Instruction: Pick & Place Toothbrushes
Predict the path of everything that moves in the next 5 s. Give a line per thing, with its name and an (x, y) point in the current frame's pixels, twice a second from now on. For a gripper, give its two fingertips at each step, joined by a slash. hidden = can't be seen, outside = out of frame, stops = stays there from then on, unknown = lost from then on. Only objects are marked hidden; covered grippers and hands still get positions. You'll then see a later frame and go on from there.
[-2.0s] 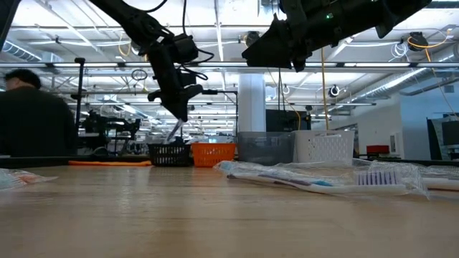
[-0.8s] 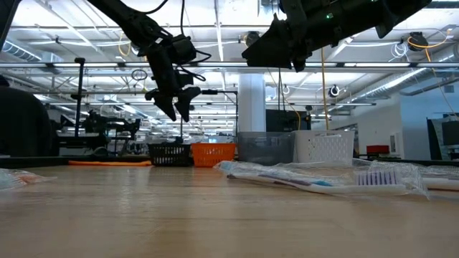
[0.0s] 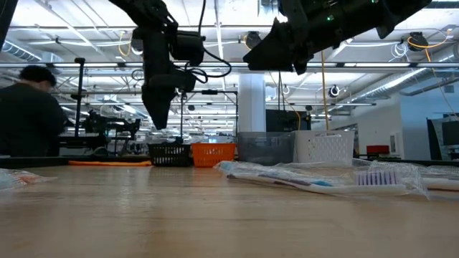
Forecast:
wrapped orange toothbrush: (9, 178) (9, 178) (9, 178) (9, 178) (9, 178) (11, 176) (55, 138) (129, 83) (174, 62) (210, 50) (220, 54)
robot's left gripper: (157, 129)/(160, 128) (122, 118)/(111, 115) (50, 126)/(16, 134) outside outside outside (59, 137)/(58, 137) (148, 75)/(148, 74) (206, 40)/(207, 39) (226, 36)/(227, 35) (240, 48)/(241, 47)
robot's right gripper: (245, 61)/(250, 68) (245, 62)/(250, 69) (245, 62)/(250, 69) (245, 62)/(250, 68) (245, 62)/(250, 68) (246, 63)/(250, 70) (246, 64)/(250, 70) (245, 62)/(250, 69) (239, 40)/(242, 50) (236, 24)/(238, 35) (236, 23)/(237, 29)

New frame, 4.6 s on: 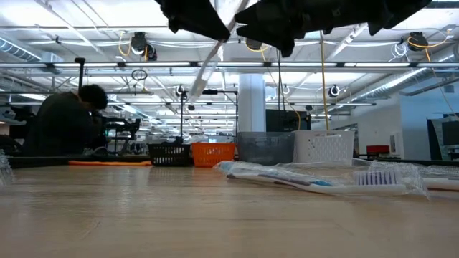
wrapped orange toothbrush: (217, 48) (221, 55) (224, 63) (227, 70) (263, 74) (289, 81) (301, 94) (312, 108) (310, 117) (309, 126) (308, 134)
robot's left gripper: (229, 39)/(230, 38) (240, 49)/(242, 48) (240, 49)/(241, 48) (235, 54)/(241, 50) (223, 67)/(230, 64) (223, 67)/(230, 64) (223, 67)/(231, 63) (227, 72)/(235, 70) (229, 76)/(237, 74) stops
robot's right gripper: (236, 20)/(238, 31) (237, 25)/(237, 27) (237, 27)/(237, 28) (238, 30)/(239, 31) (269, 41)/(270, 42) (293, 60)/(294, 61) (300, 73)/(300, 73) (310, 87)/(310, 87) (302, 105)/(303, 106) (301, 117)/(303, 118) (303, 118)/(313, 122)

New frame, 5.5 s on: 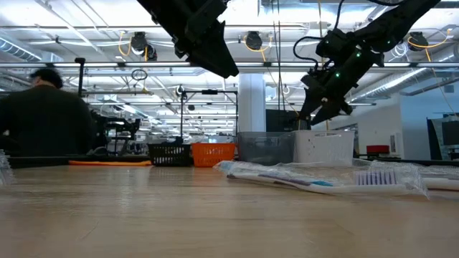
wrapped blue toothbrush: hidden hidden hidden hidden hidden hidden hidden hidden hidden (420, 101) (353, 55)
robot's left gripper: (229, 76)/(237, 74) (229, 76)/(237, 74) (229, 76)/(237, 74) (229, 76)/(237, 73) (229, 76)/(237, 73) (229, 76)/(237, 73) (230, 74)/(239, 72) (231, 74)/(239, 71) (231, 74)/(240, 70) (233, 71)/(243, 67) (247, 55)/(257, 47)
robot's right gripper: (300, 118)/(311, 124) (298, 102)/(304, 116) (336, 88)/(338, 111) outside outside outside outside outside outside (386, 97)/(386, 97) (308, 17)/(308, 17)

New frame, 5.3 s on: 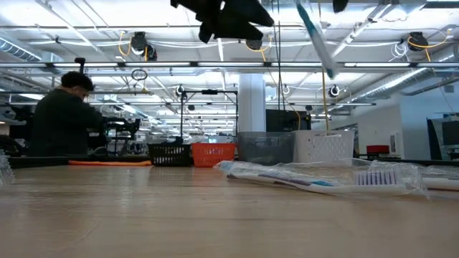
wrapped blue toothbrush: (308, 24) (289, 9) (275, 7) (270, 13) (265, 18) (258, 25) (241, 38) (225, 63) (217, 87) (214, 113) (214, 131)
robot's left gripper: (262, 35)/(272, 23) (274, 2)/outside outside outside outside (265, 12)/(266, 12) (248, 28)/(249, 28) (229, 65)/(230, 65) (222, 84)/(222, 84) (218, 112)/(219, 112) (216, 133)/(216, 133)
robot's right gripper: outside outside outside outside outside outside outside outside/(284, 8) stops

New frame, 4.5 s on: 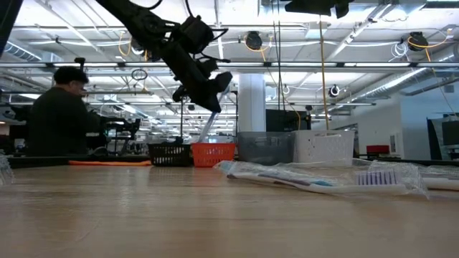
wrapped blue toothbrush: (214, 113) (214, 131) (213, 143) (212, 150) stops
wrapped green toothbrush: (3, 170) (3, 170) (3, 170) (3, 170) (3, 170) (3, 170) (3, 170) (3, 170) (3, 170) (7, 177) (28, 162)
robot's left gripper: (218, 112)/(219, 112) (216, 133)/(216, 133) (212, 134)/(218, 133) (215, 134)/(224, 132) (224, 127)/(232, 125) (171, 124)/(170, 124) (88, 115)/(69, 114) outside outside outside outside
robot's right gripper: outside/(286, 10) outside/(286, 11) (279, 2)/(286, 12) (279, 7)/(287, 17) (280, 10)/(288, 20) stops

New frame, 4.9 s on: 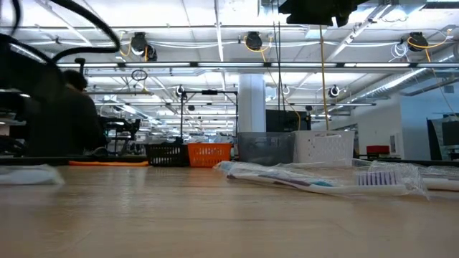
wrapped green toothbrush: (16, 176) (75, 110) (176, 42) (230, 16) (245, 23) (251, 27) (251, 30) (252, 35) (258, 46) (260, 65) (266, 88)
robot's left gripper: outside (98, 106)/(98, 106) (209, 24)/(209, 23) (237, 6)/(237, 5) (254, 13)/(255, 12) (254, 16)/(255, 16) (254, 18)/(255, 16) (249, 28)/(253, 23) (233, 47)/(245, 43) stops
robot's right gripper: (280, 12)/(287, 22) (280, 12)/(287, 22) (279, 8)/(285, 21) outside/(278, 4) outside/(256, 8) outside/(253, 7) outside (248, 6)/(249, 6) (254, 21)/(255, 21) (258, 46)/(258, 46) (267, 83)/(268, 83)

